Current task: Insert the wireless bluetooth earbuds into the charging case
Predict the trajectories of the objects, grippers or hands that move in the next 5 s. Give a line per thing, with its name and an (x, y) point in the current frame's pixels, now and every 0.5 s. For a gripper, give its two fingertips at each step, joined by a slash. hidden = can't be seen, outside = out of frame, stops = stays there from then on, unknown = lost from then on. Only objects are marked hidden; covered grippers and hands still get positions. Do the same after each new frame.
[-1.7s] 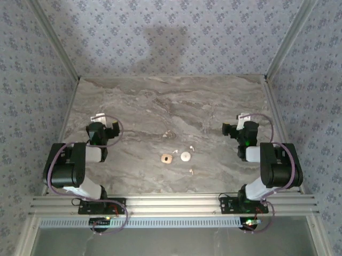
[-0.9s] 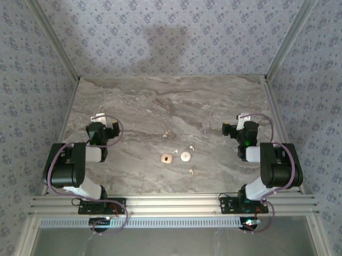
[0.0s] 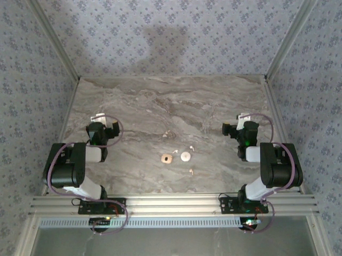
white round charging case: (185, 156) (185, 156) (185, 156) (185, 156) (185, 156) (186, 156) (186, 157) hidden (178, 120) (168, 121) (164, 122)
robot's left gripper: (95, 125)/(113, 122) (97, 122)/(116, 121) (120, 108)/(134, 109) (130, 128)/(142, 126) (130, 128)/(142, 126) (129, 131)/(141, 129) (131, 130)/(141, 129) (149, 126)/(156, 130) (161, 125)/(167, 133) (161, 123)/(168, 132) (161, 123)/(165, 128)
robot's right gripper: (227, 123)/(245, 123) (228, 117)/(247, 118) (204, 118)/(223, 119) (180, 150)/(195, 149) (179, 156)/(193, 155) (180, 158)/(192, 157) (183, 156)/(192, 155) (183, 136)/(190, 137) (173, 121)/(178, 122) (164, 122)/(167, 123) (160, 124)/(163, 125)

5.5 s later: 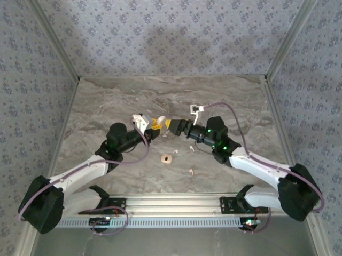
white round charging case: (161, 121) (167, 125) (171, 128) (172, 131) (173, 133) (179, 136) (179, 141) (173, 142) (172, 142) stops
robot's left gripper: (159, 122)/(162, 125) (166, 126)/(167, 129) (169, 129)/(170, 132) (170, 131)/(170, 134) (171, 133)/(172, 136) (169, 128)/(171, 139) (168, 137)/(170, 147) (171, 140)/(172, 149) (171, 143)/(172, 150) stops
robot's right gripper: (167, 121)/(174, 122) (179, 125)/(185, 116) (176, 134)/(178, 122) (175, 136)/(175, 125) (175, 135)/(175, 130) (183, 135)/(183, 132) (181, 142)/(180, 139) (175, 144)/(174, 141) (174, 144)/(173, 141) (174, 146)/(173, 140) (177, 133)/(177, 125)

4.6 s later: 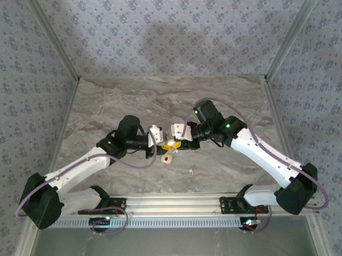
white round charging case: (172, 142) (170, 141) (169, 139) (165, 138) (161, 137) (160, 136) (159, 136) (161, 136) (164, 136) (167, 135) (168, 133)
robot's left gripper: (172, 144)/(172, 148) (172, 145)/(172, 149) (166, 142)/(167, 145) (162, 141)/(163, 144) (160, 140)/(162, 143) (159, 140)/(161, 143) (159, 139)/(160, 142) (159, 139)/(160, 142) (160, 140)/(162, 142) (167, 139)/(168, 141) (169, 134)/(170, 137)
robot's right gripper: (174, 145)/(174, 138) (177, 133)/(178, 123) (183, 131)/(188, 122) (191, 144)/(198, 143) (190, 145)/(197, 143) (189, 146)/(196, 144) (188, 147)/(194, 145) (190, 148)/(194, 146) (192, 145)/(195, 145) (188, 127)/(191, 126) (178, 121)/(182, 120)

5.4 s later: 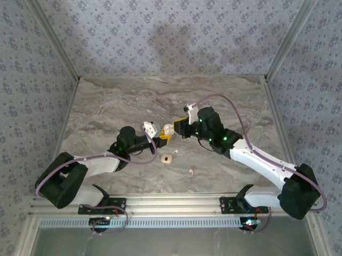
robot's right gripper: (173, 123)/(176, 122) (171, 124)/(173, 123) (170, 125)/(173, 123) (168, 127)/(171, 125) (167, 128)/(171, 125) (171, 128)/(177, 124) (170, 131)/(179, 127) (170, 130)/(180, 127) stops

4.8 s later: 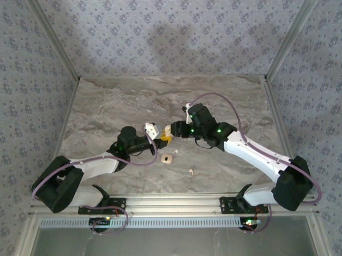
white round charging case: (170, 131) (169, 130) (160, 130) (154, 130) (151, 129) (148, 129) (147, 129) (145, 129) stops
white earbud: (171, 131) (171, 130) (162, 130) (156, 130) (153, 129) (150, 129) (149, 129) (147, 128) stops
robot's left gripper: (170, 134)/(171, 137) (169, 133)/(171, 136) (160, 133)/(162, 136) (154, 133)/(156, 135) (151, 132)/(153, 134) (149, 132)/(151, 133) (147, 131)/(150, 133) (146, 132)/(148, 133) stops
robot's right gripper: (172, 128)/(180, 128) (175, 126)/(183, 125) (183, 136)/(191, 137) (180, 150)/(187, 152) (173, 149)/(180, 151) (171, 148)/(177, 150) (171, 141)/(177, 142) (171, 145)/(177, 145) (170, 149)/(176, 148) stops

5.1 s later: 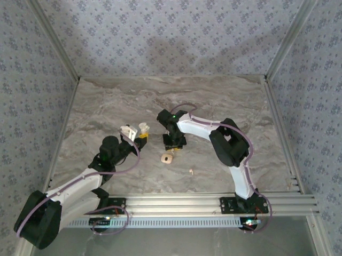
white round charging case: (144, 128) (146, 130) (153, 130) (164, 127) (168, 122) (169, 119) (170, 118) stops
white earbud: (146, 128) (148, 130) (155, 130) (166, 126) (170, 122) (171, 119) hidden hidden hidden hidden hidden
white earbud: (173, 151) (176, 151) (184, 147) hidden hidden hidden hidden hidden hidden hidden hidden
robot's left gripper: (144, 132)/(147, 133) (146, 133)/(148, 135) (153, 135)/(155, 136) (164, 129)/(166, 131) (168, 125)/(170, 127) (169, 123)/(171, 125) (170, 121)/(172, 123) stops
robot's right gripper: (170, 150)/(175, 149) (174, 149)/(178, 149) (183, 140)/(187, 141) (192, 127)/(196, 128) (193, 120)/(197, 121) (191, 117)/(195, 117) (188, 112)/(191, 112) (177, 114)/(180, 113) (172, 114)/(175, 113) stops

